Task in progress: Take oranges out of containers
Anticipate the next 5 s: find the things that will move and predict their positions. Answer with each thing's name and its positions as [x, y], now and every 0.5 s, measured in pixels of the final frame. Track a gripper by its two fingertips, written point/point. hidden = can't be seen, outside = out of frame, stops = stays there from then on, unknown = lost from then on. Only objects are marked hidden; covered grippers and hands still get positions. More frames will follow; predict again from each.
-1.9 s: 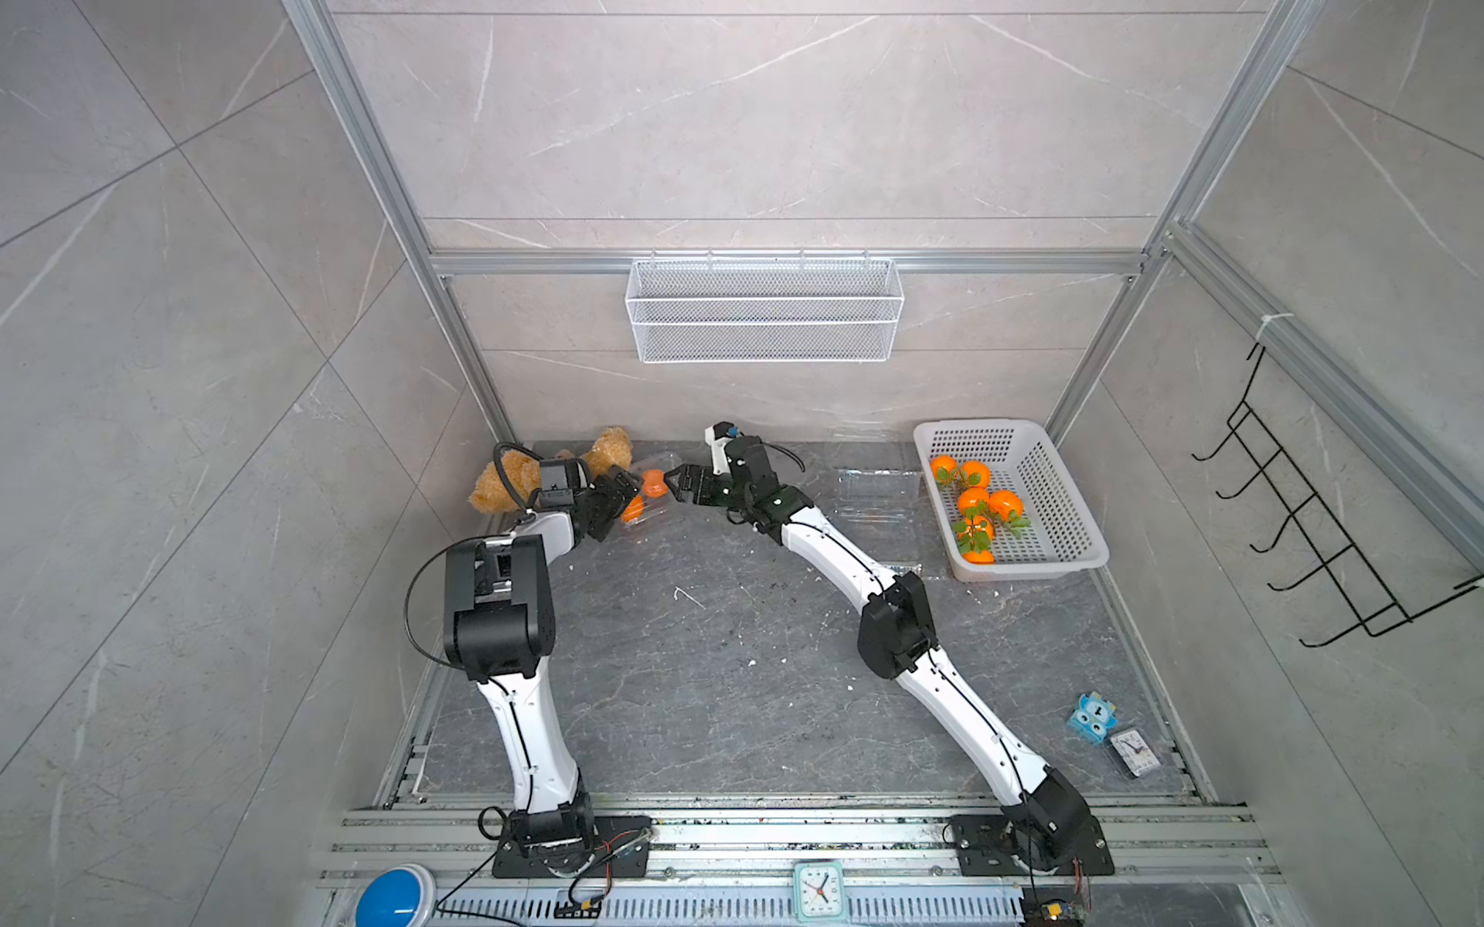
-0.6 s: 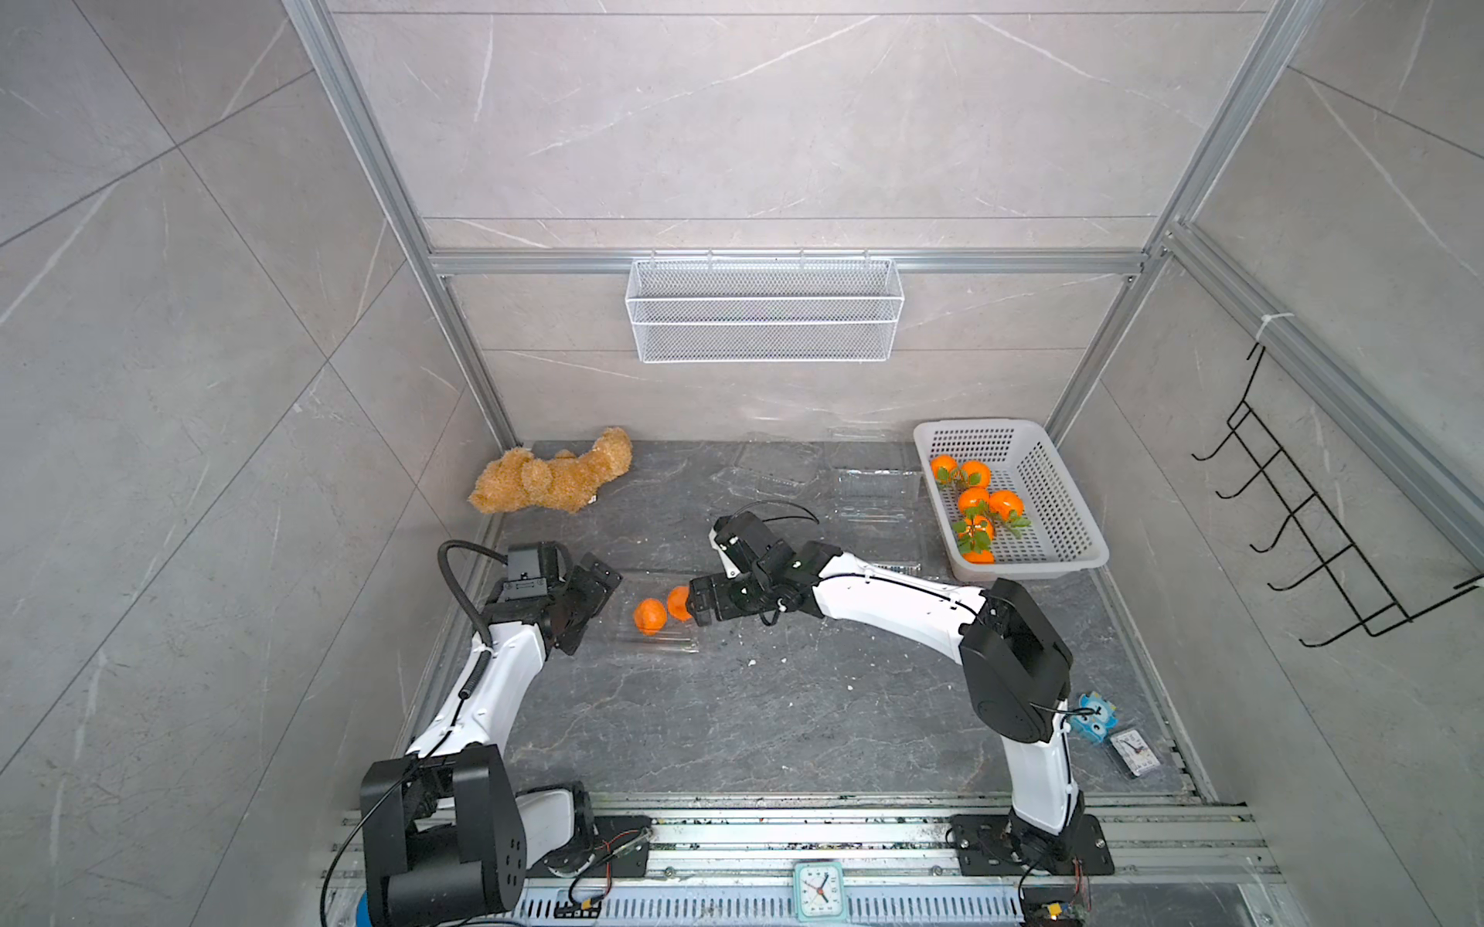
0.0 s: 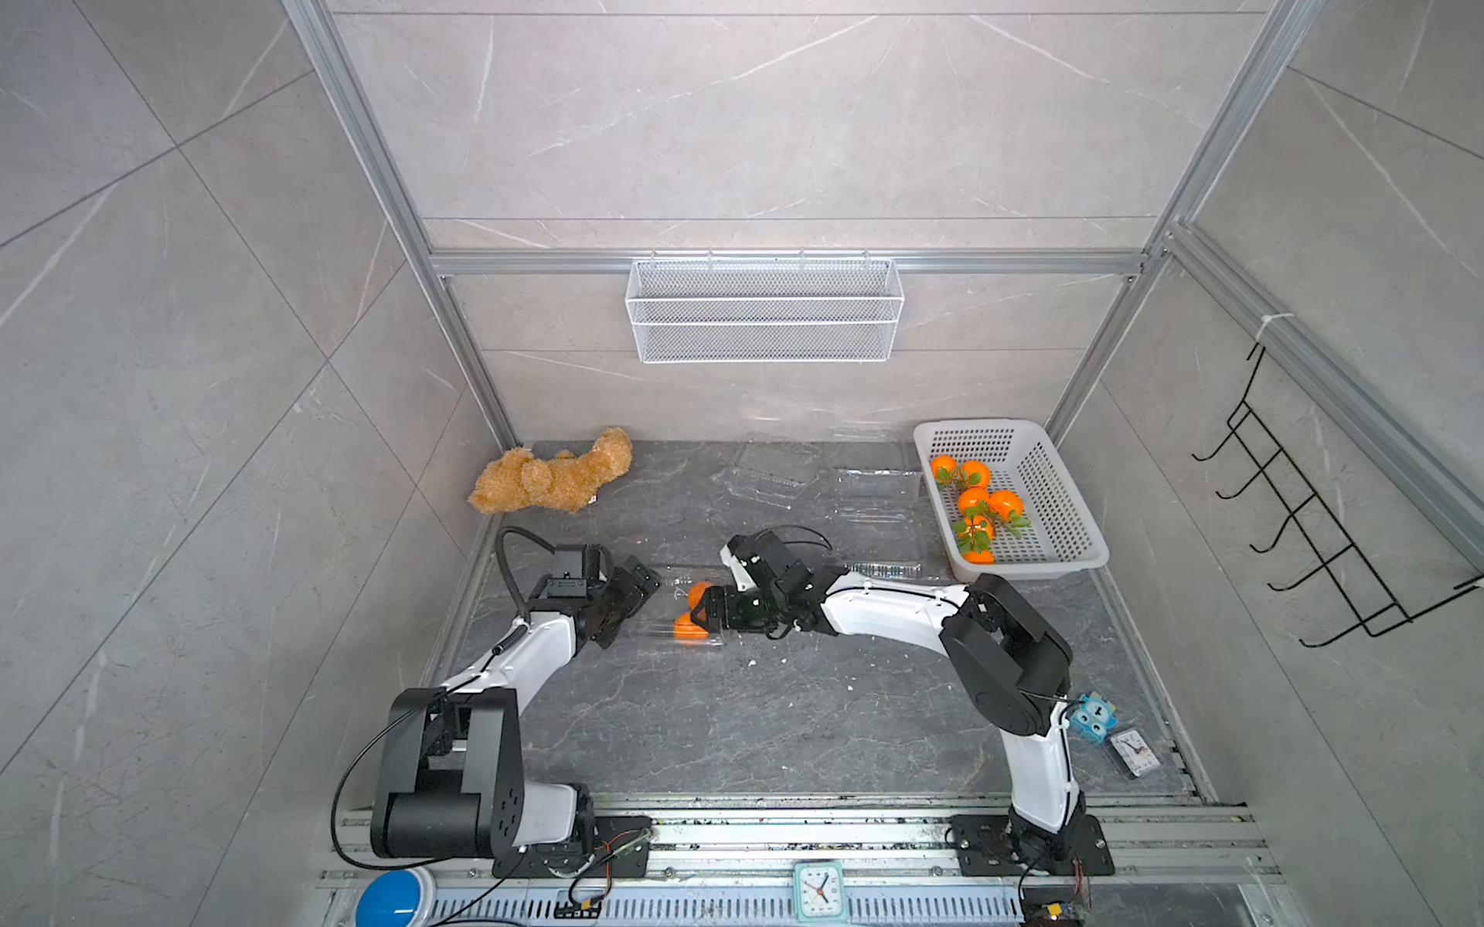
orange: [691, 626] [730, 626] [730, 605] [732, 606] [728, 605] [719, 600] [721, 605] [719, 610] [703, 599] [686, 589] [720, 577]
orange: [703, 598] [751, 600] [756, 586] [761, 588] [758, 586] [754, 579] [756, 589] [754, 596] [736, 598] [719, 600] [722, 607]
clear plastic container tray: [691, 614] [735, 614] [735, 598] [743, 601] [742, 598] [737, 593] [740, 600] [737, 605] [721, 600] [705, 596] [720, 594]
clear plastic lid: [689, 603] [735, 603] [735, 586] [743, 589] [742, 586] [737, 582] [740, 589] [737, 593] [723, 589] stops
robot's left gripper: [624, 618]/[659, 577] [674, 621]/[713, 587] [681, 584]/[719, 550] [679, 593]/[718, 559] [680, 596]/[719, 563] [685, 599]/[722, 565] [685, 597]/[722, 563] [655, 592]/[688, 553] [669, 637]/[691, 590] [666, 589]/[685, 543] [673, 556]/[692, 512]
robot's right gripper: [693, 618]/[729, 619] [746, 615]/[777, 620] [754, 580]/[782, 589] [764, 587]/[785, 600] [765, 580]/[778, 595] [764, 573]/[771, 587] [758, 586]/[764, 597] [757, 593]/[761, 601] [729, 592]/[734, 601] [716, 617]/[725, 631] [707, 630]/[726, 649]

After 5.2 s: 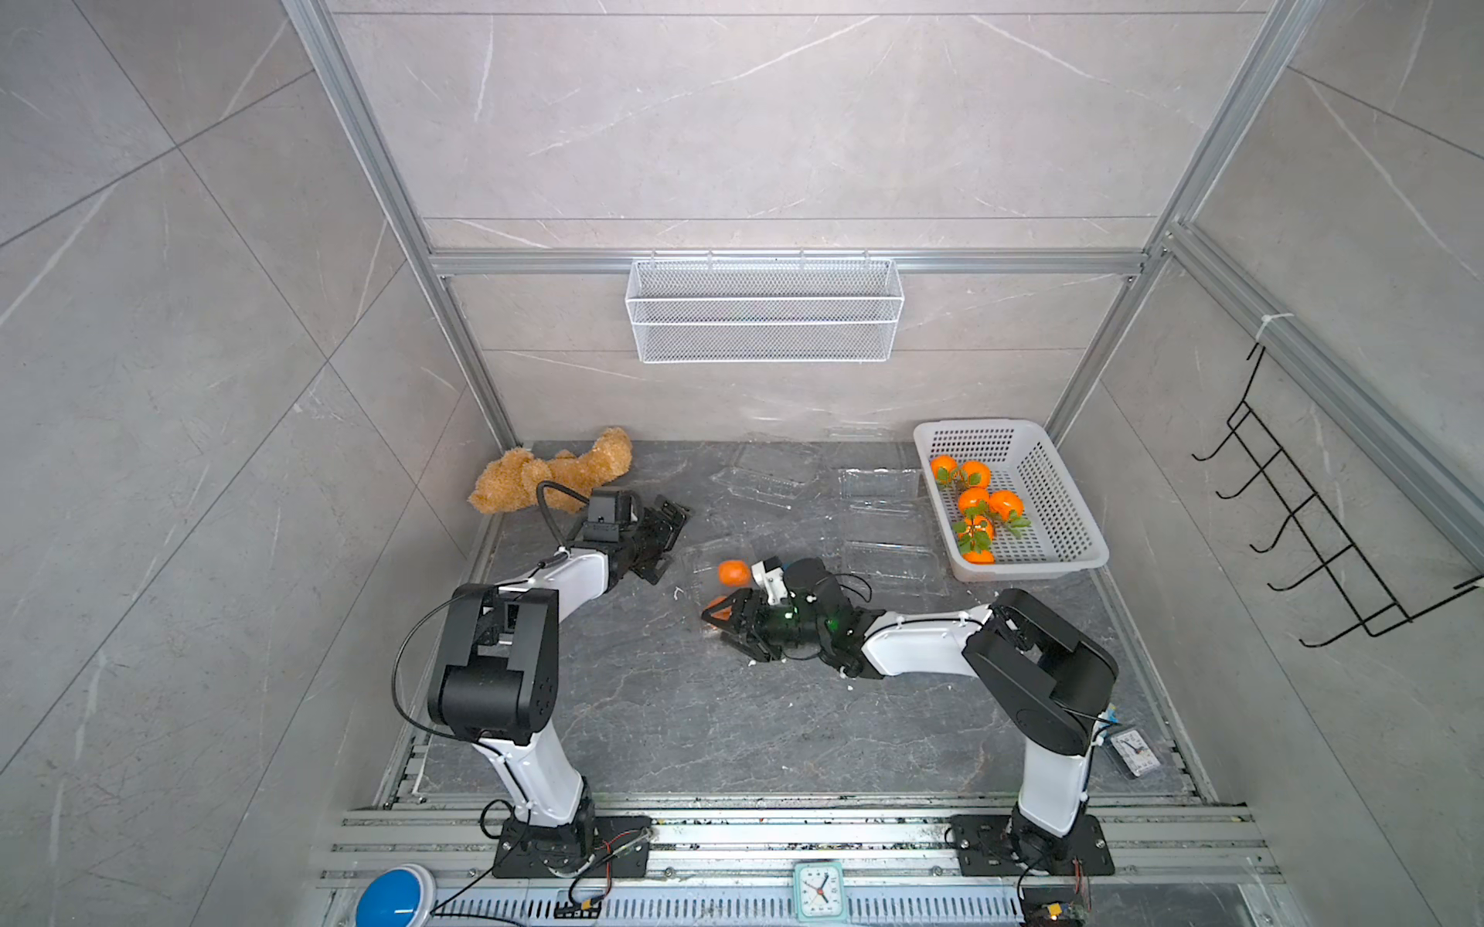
orange: [733, 572] [727, 574] [721, 576] [697, 589] [696, 589] [696, 591] [730, 633] [740, 637] [737, 637] [737, 626] [744, 603]
orange: [723, 610] [721, 610] [720, 610] [677, 616] [674, 615] [672, 619] [693, 640] [698, 640] [698, 634] [700, 612] [709, 584]
clear plastic container tray: [726, 593] [723, 593] [720, 593] [686, 600] [684, 601] [682, 605] [716, 642] [721, 642] [720, 638] [719, 620] [723, 594]
clear plastic lid: [723, 584] [720, 583] [717, 582] [686, 589] [684, 589] [682, 593] [716, 630] [721, 630] [720, 626] [719, 610] [725, 583]
robot's left gripper: [670, 556]/[691, 512] [643, 585]/[667, 540] [659, 609]/[683, 564] [617, 607]/[639, 557] [623, 647]/[642, 595] [646, 638]/[661, 587] [651, 581]/[670, 535] [651, 569]/[683, 529] [655, 633]/[690, 592] [684, 594]/[719, 556] [671, 568]/[705, 531]
robot's right gripper: [703, 615]/[721, 636] [709, 594]/[744, 617] [737, 576]/[775, 583] [688, 630]/[721, 635] [686, 540]/[737, 533] [688, 569]/[725, 554] [734, 618]/[770, 612] [766, 596]/[807, 607] [757, 602]/[786, 622] [749, 609]/[769, 627] [758, 588]/[783, 609]

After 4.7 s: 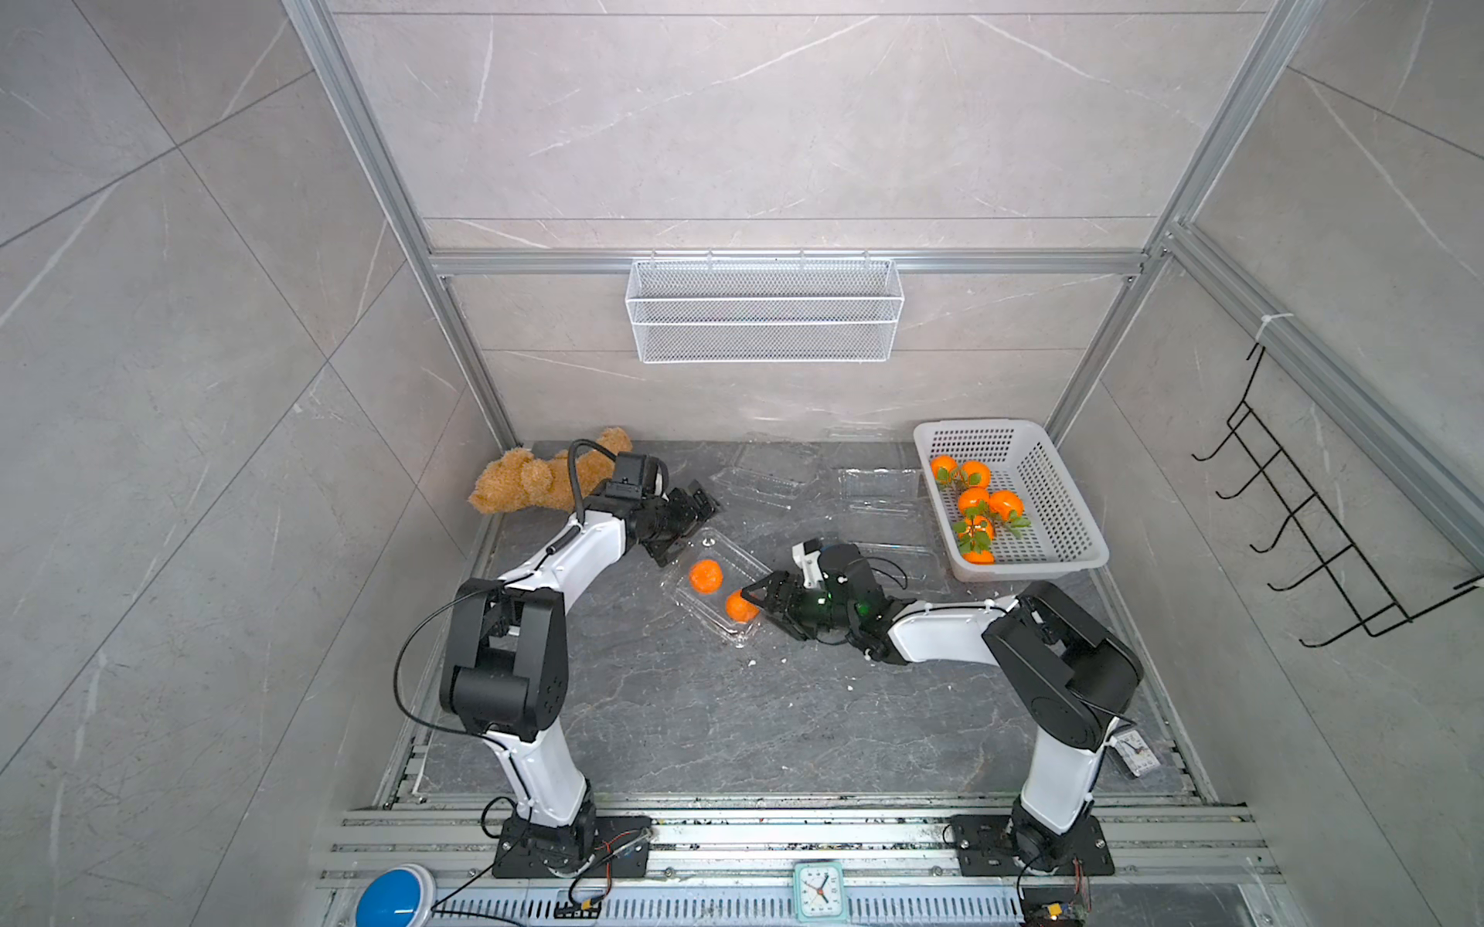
orange: [742, 605] [745, 602] [749, 599] [754, 584] stops
robot's left gripper: [686, 545]/[721, 508] [673, 577]/[707, 540] [682, 590]/[715, 552] [654, 576]/[696, 541] [666, 560]/[707, 529] [672, 558]/[712, 527] [678, 566]/[718, 535] [681, 567]/[720, 536] [697, 570]/[736, 539] stops

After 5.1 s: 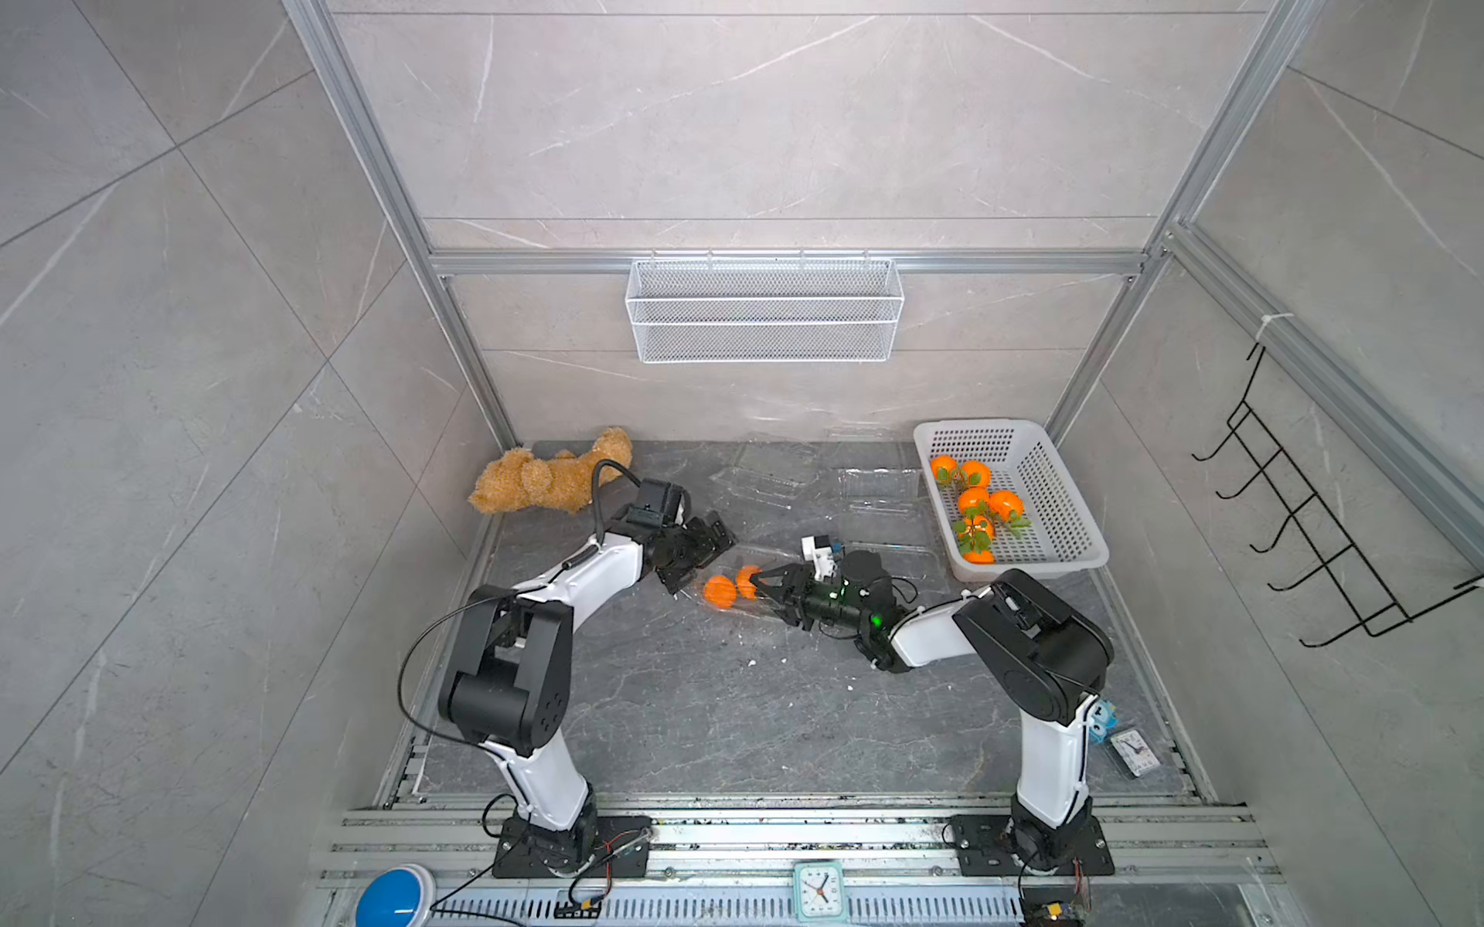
robot's left gripper: [697, 573]/[736, 540] [674, 617]/[705, 576] [679, 619]/[698, 581] [688, 628]/[702, 594] stops
robot's right gripper: [751, 578]/[756, 591] [748, 568]/[751, 578] [748, 564]/[750, 574] [750, 554]/[751, 562] [752, 551]/[752, 559] [750, 549]/[750, 557] [746, 549]/[745, 557] [742, 540]/[741, 548] [741, 542]/[740, 550] stops

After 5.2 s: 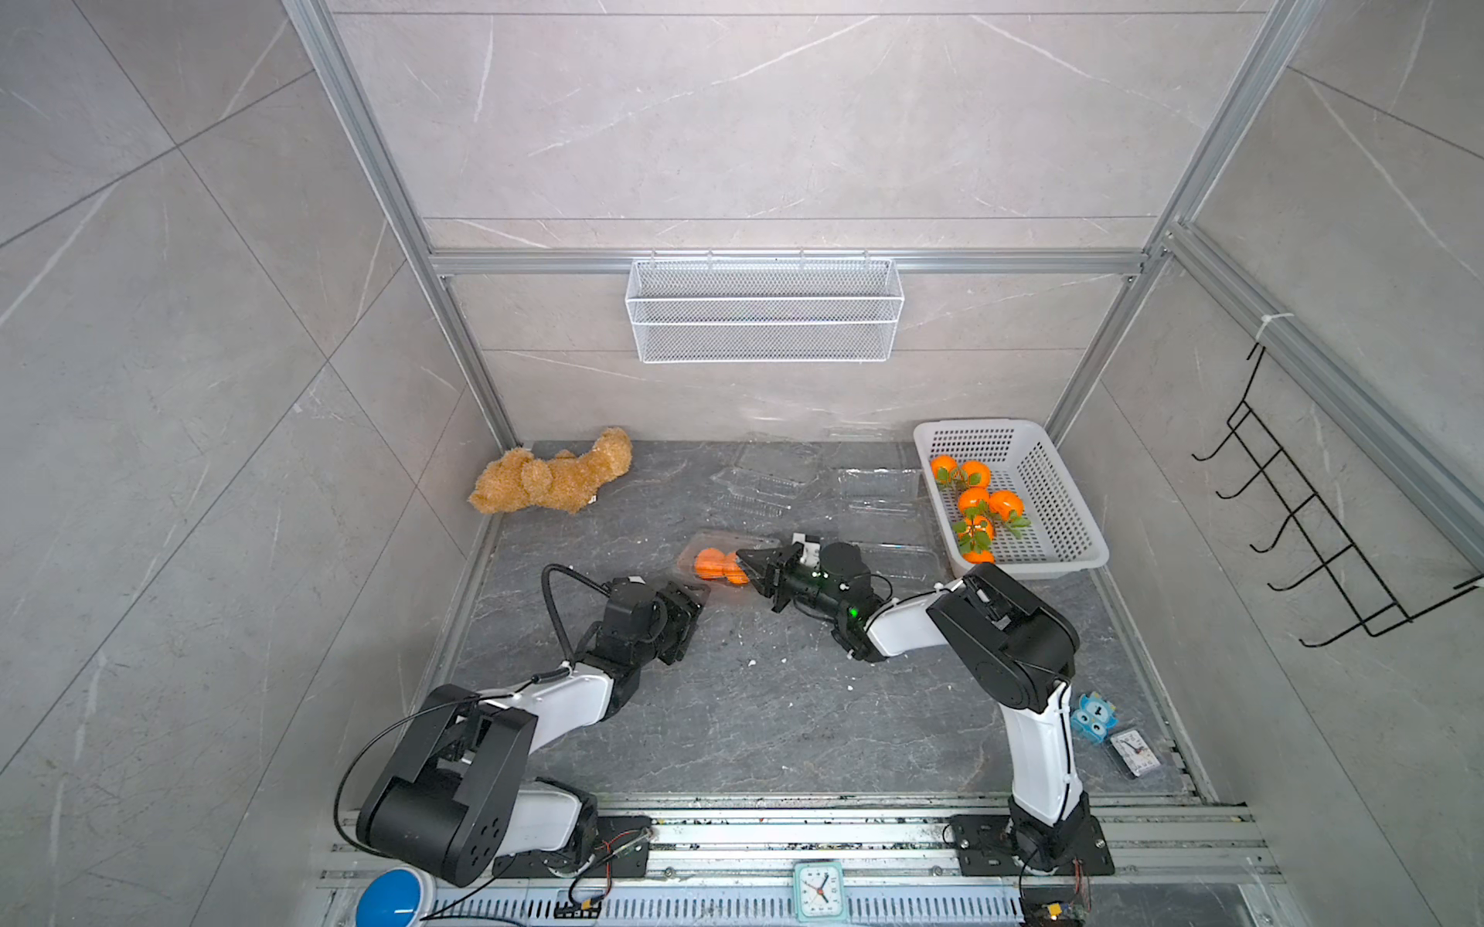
orange: [710, 563] [710, 563] [710, 563] [697, 578] [696, 587] stops
clear plastic lid: [721, 554] [721, 554] [723, 554] [722, 552] [716, 546] [725, 544] [731, 520] [737, 503] stops
robot's left gripper: [694, 621]/[707, 588] [693, 621]/[706, 589] [691, 625]/[705, 593] [691, 628]/[704, 597] [689, 633]/[702, 601] [672, 631]/[688, 595] [661, 599]/[683, 556] [669, 580]/[697, 540] [672, 600]/[700, 561] stops
robot's right gripper: [738, 553]/[737, 560] [738, 556]/[737, 563] [737, 556]/[736, 563] [735, 553]/[734, 560] [734, 534]/[732, 551] [738, 517]/[742, 557] [717, 465]/[730, 505] [724, 530]/[767, 545] [720, 595]/[758, 589] [708, 593]/[744, 584] [715, 600]/[744, 591]

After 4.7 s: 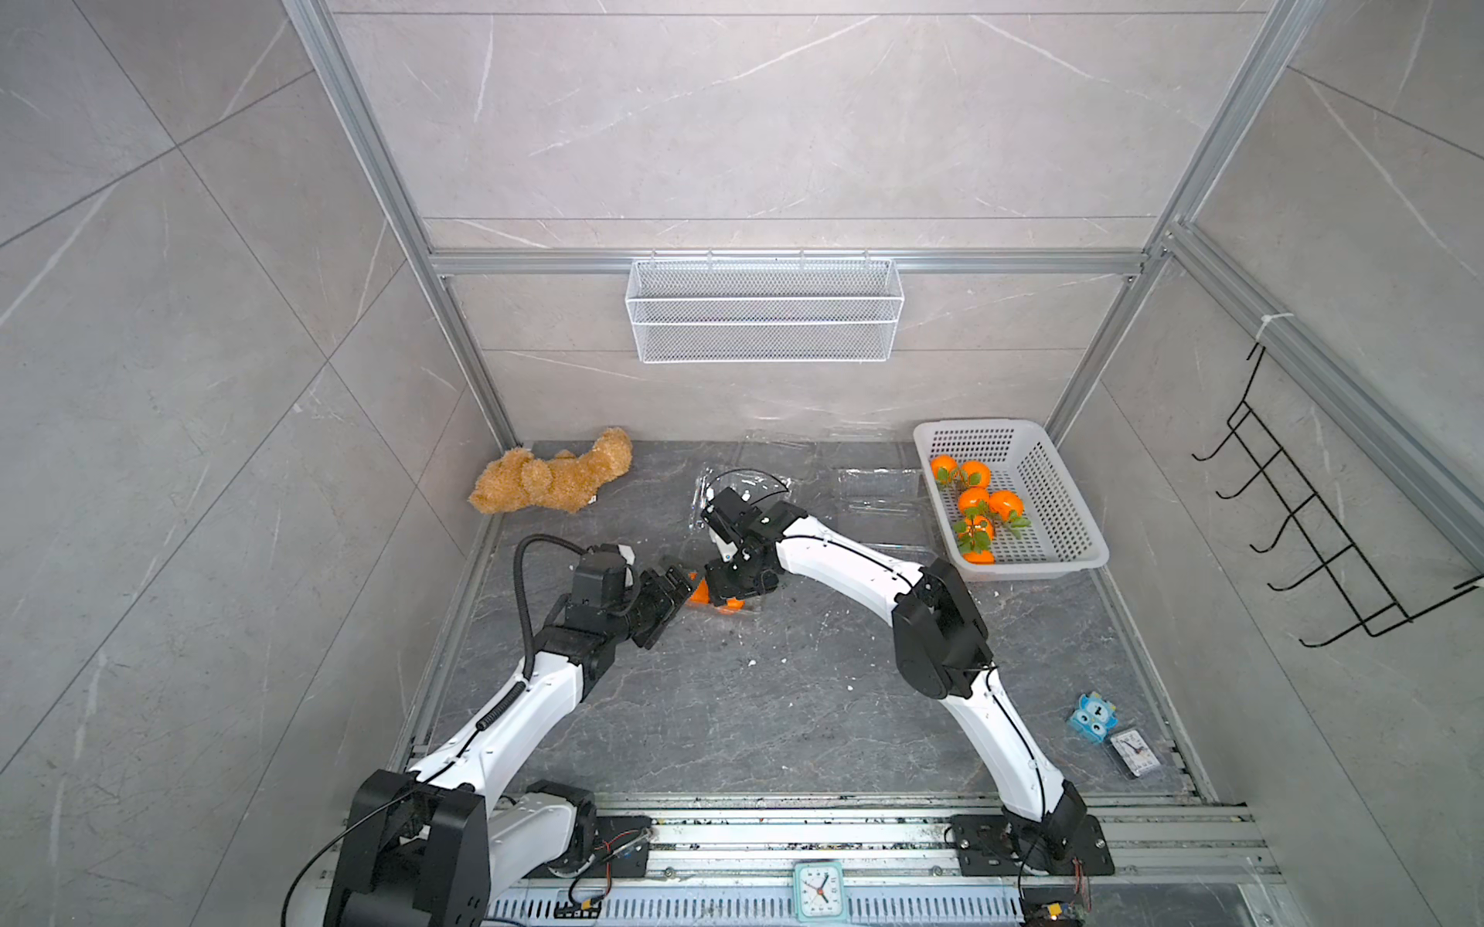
orange: [728, 596] [730, 596] [748, 564] [881, 495] [991, 507] [1013, 540] [1014, 552] hidden [1013, 554] stops
robot's left gripper: [673, 610]/[702, 570] [674, 608]/[702, 569] [696, 577]/[726, 543] [773, 545]/[815, 522] [853, 534]/[900, 518] [857, 542]/[903, 527] [818, 524]/[869, 511] [688, 550]/[735, 525] [636, 607]/[665, 564] [641, 621]/[662, 576] [642, 619]/[662, 573]
robot's right gripper: [712, 599]/[745, 590] [716, 599]/[744, 590] [720, 563]/[748, 556] [887, 480]/[915, 487] [982, 499]/[1007, 514] [986, 511]/[1029, 536] [960, 477]/[1012, 502] [822, 511]/[876, 516] [692, 576]/[738, 569] [682, 589]/[718, 584] [683, 593]/[713, 589]

